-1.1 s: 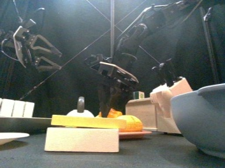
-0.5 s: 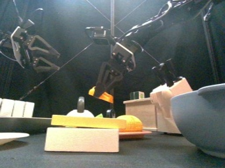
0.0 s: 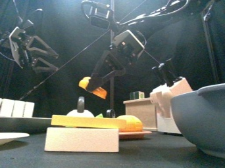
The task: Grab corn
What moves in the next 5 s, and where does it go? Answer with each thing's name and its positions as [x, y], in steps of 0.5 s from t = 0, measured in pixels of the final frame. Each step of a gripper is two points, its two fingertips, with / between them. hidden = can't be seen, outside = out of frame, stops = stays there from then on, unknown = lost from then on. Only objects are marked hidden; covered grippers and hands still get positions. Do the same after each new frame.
orange toy bell pepper: [92, 88] [92, 91] [91, 94] [91, 99] [90, 106] [90, 113] [90, 115] [90, 115] stops
right gripper: [89, 91]/[95, 88] [90, 94]/[90, 90] [91, 98]/[85, 92] [93, 102]/[82, 97] [94, 109]/[81, 104] [96, 116]/[80, 112] [96, 117]/[79, 113] [95, 117]/[79, 114] [92, 116]/[79, 113] [88, 109]/[78, 108] [85, 94]/[75, 99]

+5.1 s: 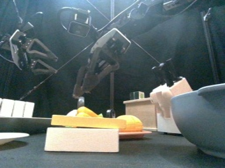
left gripper: [57, 59]/[57, 72] [57, 59]/[57, 72] [57, 60]/[57, 72] [58, 53]/[59, 67] [73, 52]/[75, 68] [98, 62]/[97, 80] [117, 89]/[111, 104] [129, 110]/[120, 120] [130, 121]/[120, 124] [130, 126]/[121, 125] [129, 119]/[121, 122]
right gripper: [84, 92]/[75, 97] [79, 103]/[79, 108] [80, 71]/[85, 84] [82, 51]/[91, 71] [101, 39]/[107, 59] [127, 33]/[129, 51] [139, 33]/[139, 52] [146, 34]/[146, 53] [146, 36]/[146, 53] stops

